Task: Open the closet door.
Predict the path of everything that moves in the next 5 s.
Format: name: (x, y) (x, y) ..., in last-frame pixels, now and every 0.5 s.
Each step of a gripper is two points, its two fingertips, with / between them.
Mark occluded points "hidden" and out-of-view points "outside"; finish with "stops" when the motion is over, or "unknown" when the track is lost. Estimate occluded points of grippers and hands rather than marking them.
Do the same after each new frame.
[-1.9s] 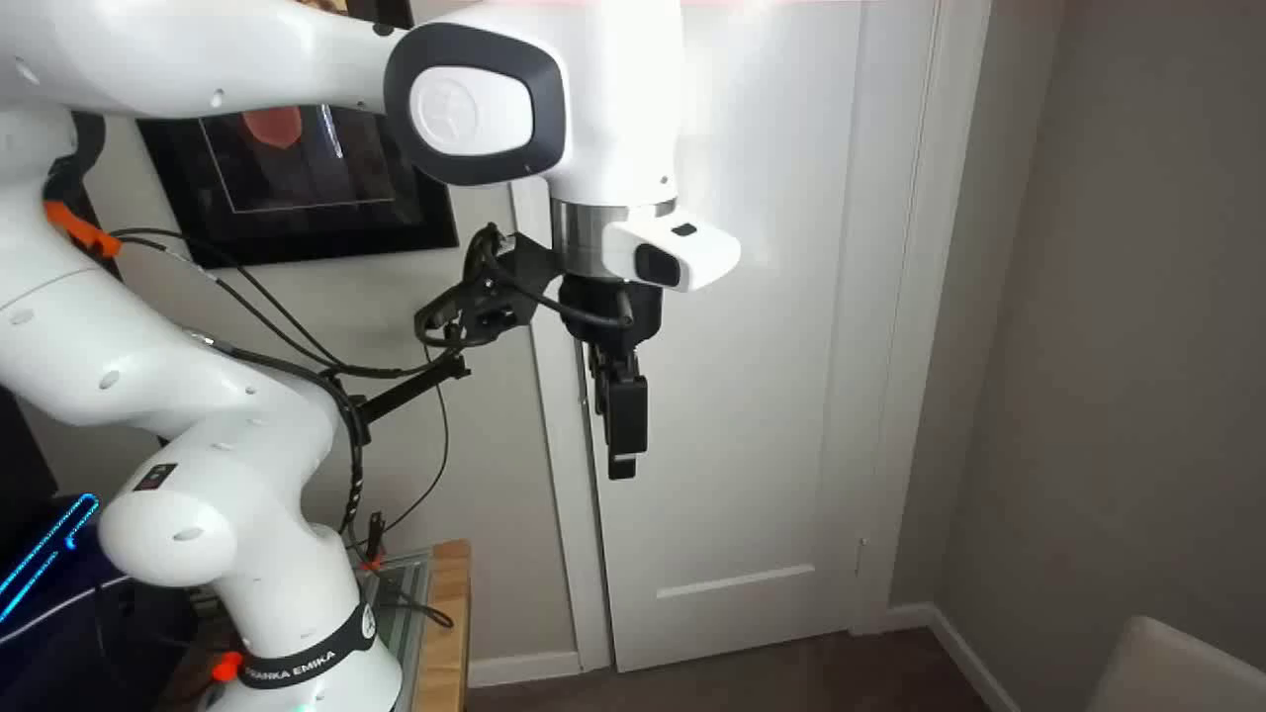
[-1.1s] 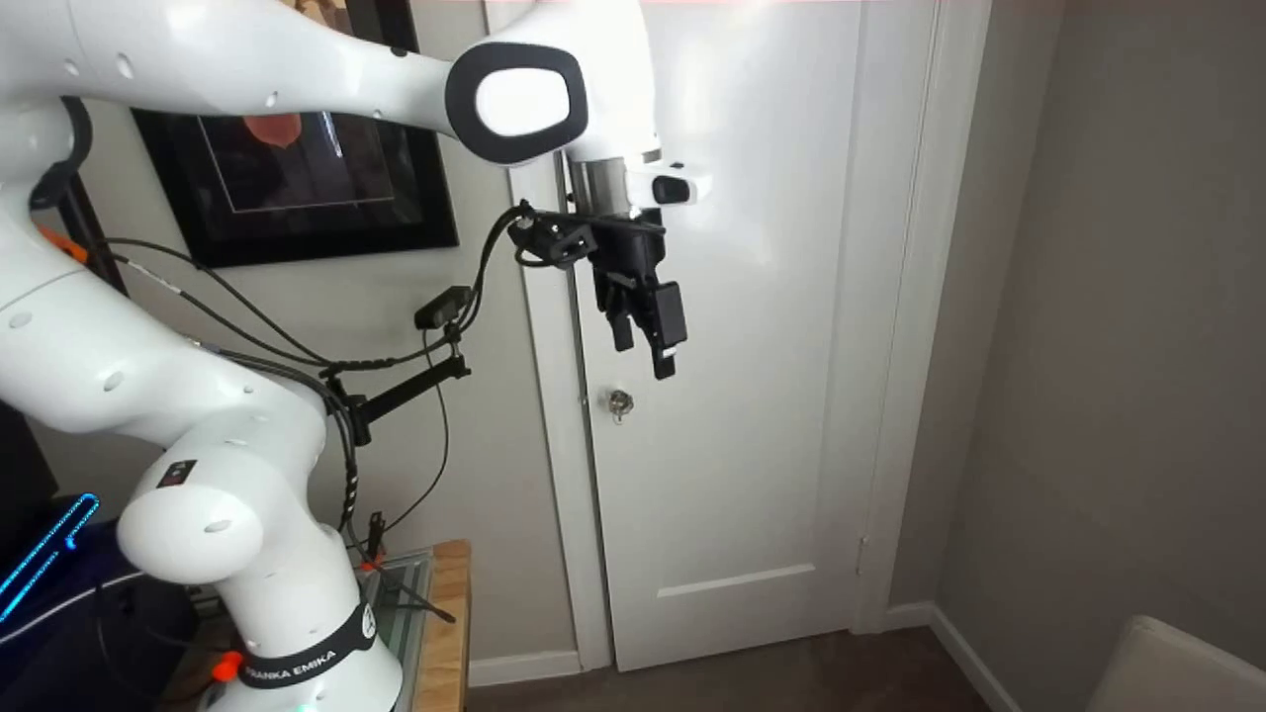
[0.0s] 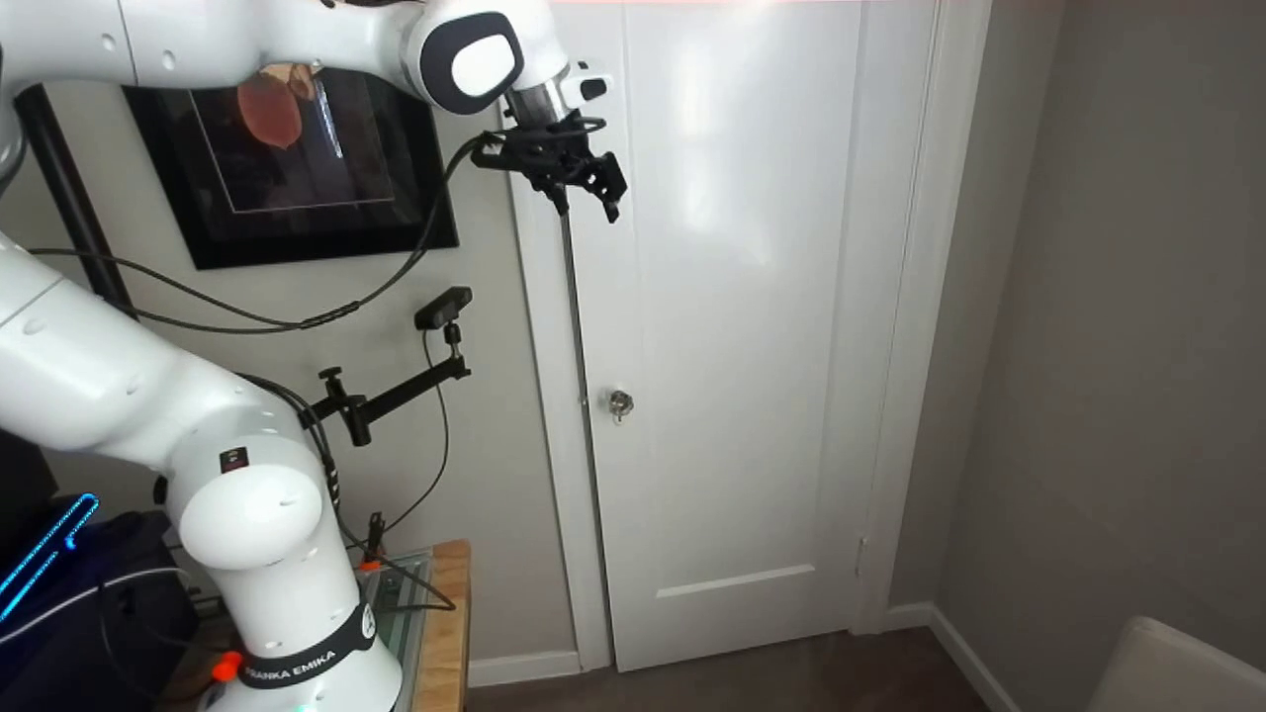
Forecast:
gripper: (615, 219)/(569, 213) (599, 201)/(551, 193) (599, 209)/(551, 202) (588, 214)/(544, 208) (573, 211)/(531, 203) (590, 190)/(550, 188) (595, 185)/(556, 186) (602, 175)/(564, 180) (602, 168)/(564, 175) (601, 166)/(564, 174) (583, 171)/(564, 175)

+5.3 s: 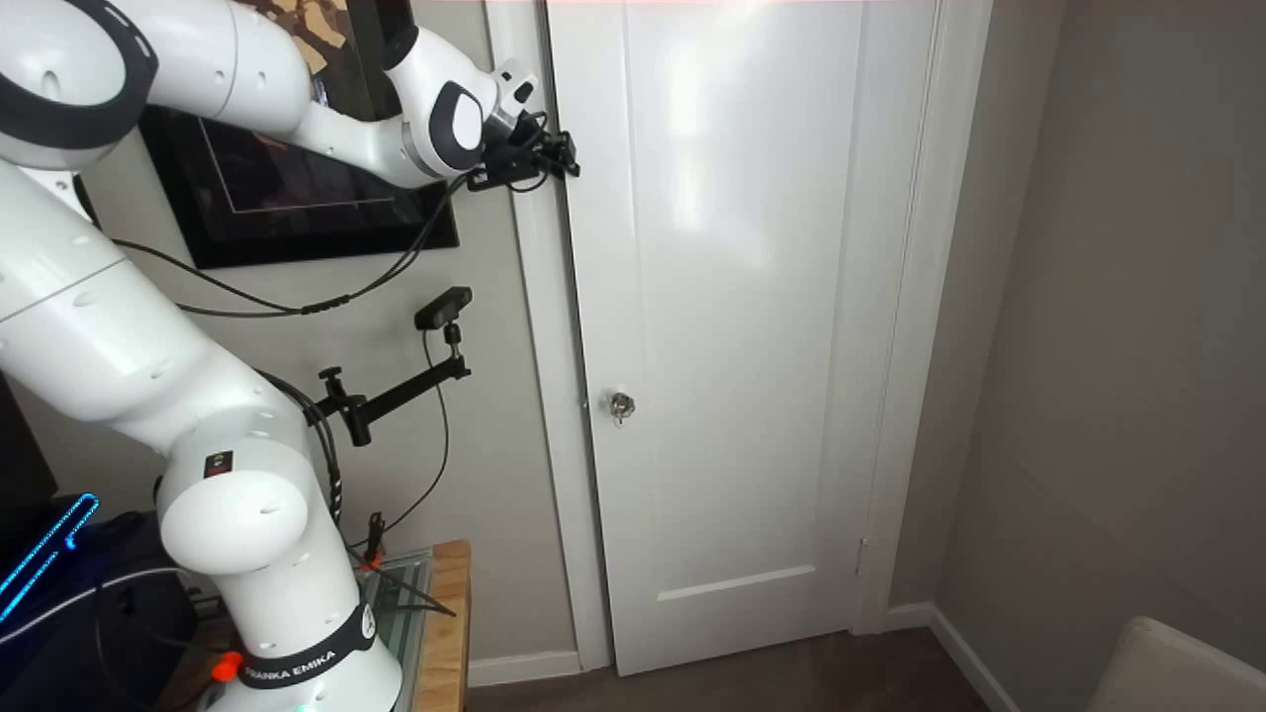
gripper: (577, 170)/(564, 174) (566, 173)/(565, 173) (583, 162)/(578, 164) (537, 163)/(511, 164) (525, 164)/(480, 165) (525, 184)/(477, 189) (528, 182)/(480, 193) (540, 175)/(496, 194) (553, 173)/(512, 197) (566, 176)/(527, 201) (572, 171)/(533, 198)

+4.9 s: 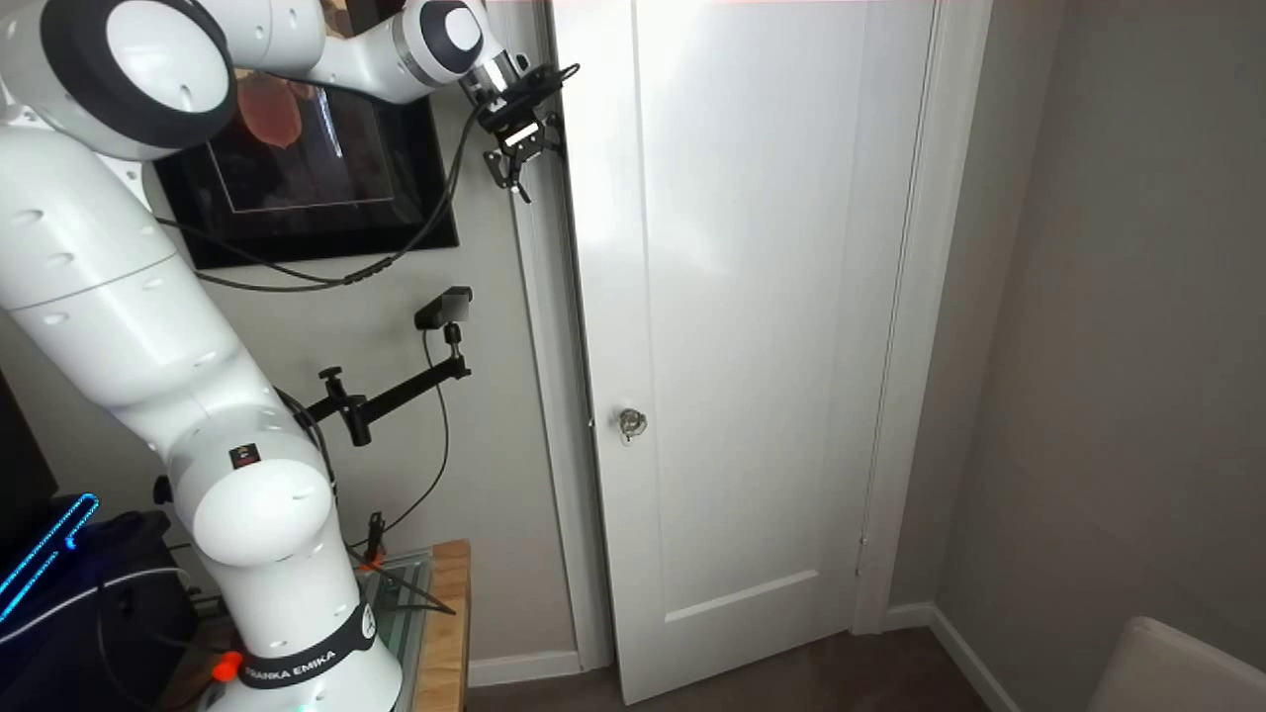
gripper: (571, 173)/(532, 199) (573, 167)/(533, 194) (561, 157)/(518, 185) (553, 151)/(508, 180) (532, 168)/(486, 194) (557, 172)/(515, 201) (581, 169)/(540, 199) (585, 169)/(543, 199) (592, 170)/(548, 199) (601, 165)/(555, 195) (608, 164)/(560, 194)

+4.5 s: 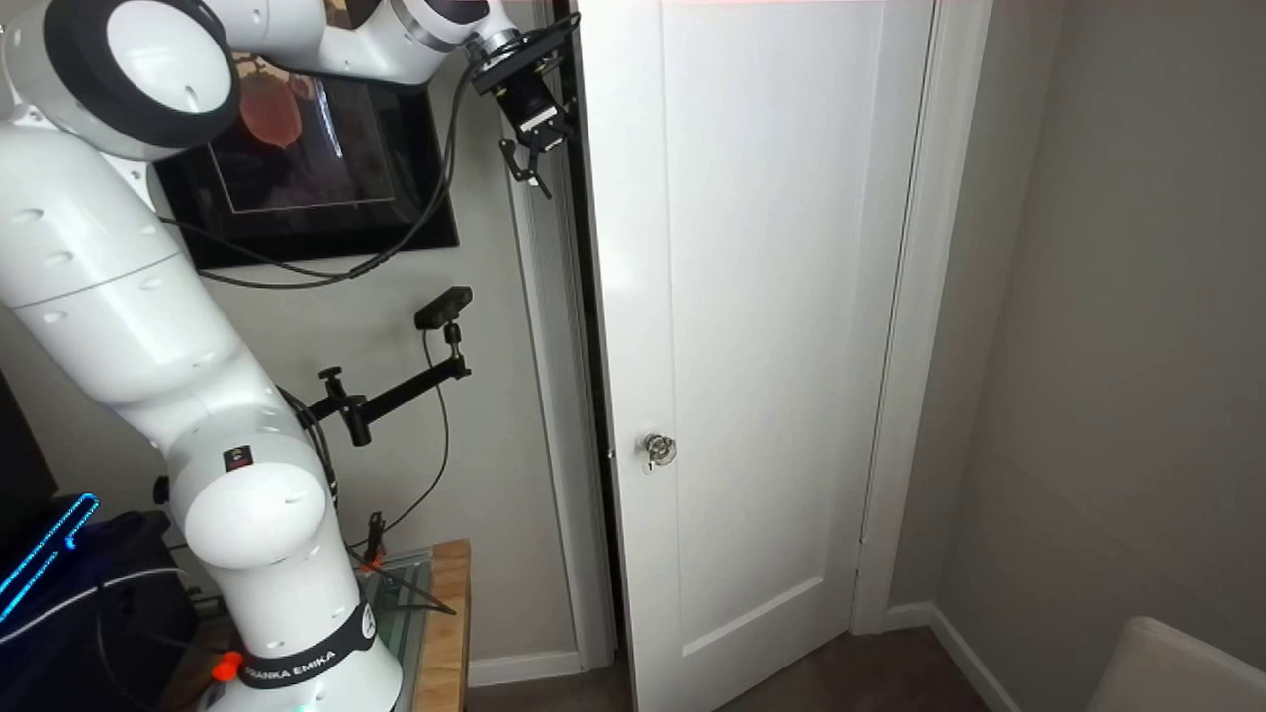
white closet door: (748, 322) (750, 324) (752, 325) (754, 326) (758, 328) (765, 328) (772, 328) (780, 328) (788, 328) (802, 328) (818, 328)
gripper: (600, 165)/(555, 195) (608, 164)/(560, 194) (614, 162)/(564, 193) (617, 164)/(567, 195) (622, 168)/(569, 200) (628, 170)/(573, 202) (646, 170)/(587, 202) (658, 173)/(597, 205) (679, 171)/(616, 204) (710, 167)/(642, 202) (743, 162)/(668, 199)

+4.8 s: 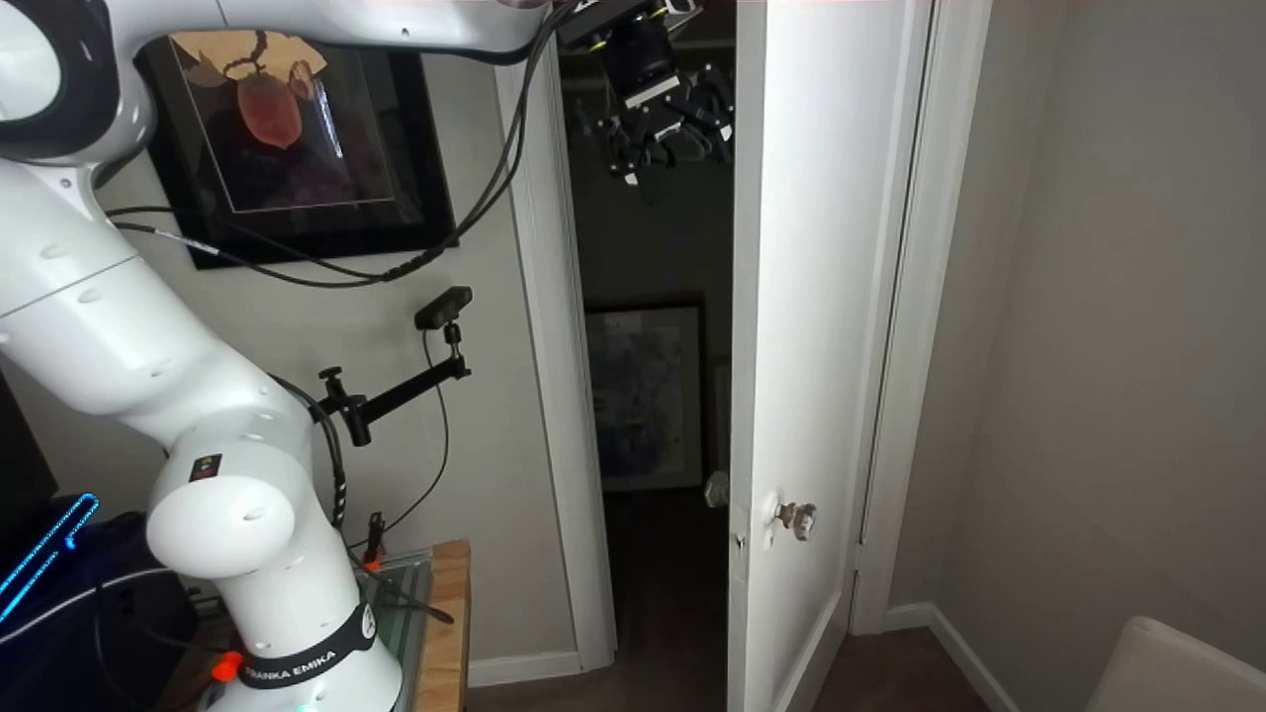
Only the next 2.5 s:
white closet door: (811, 328) (829, 327) (846, 326) (863, 324) stops
gripper: (730, 164)/(658, 200) (765, 159)/(688, 200) (809, 172)/(724, 216) (717, 193)/(647, 216) (522, 184)/(480, 186) (459, 199)/(434, 199)

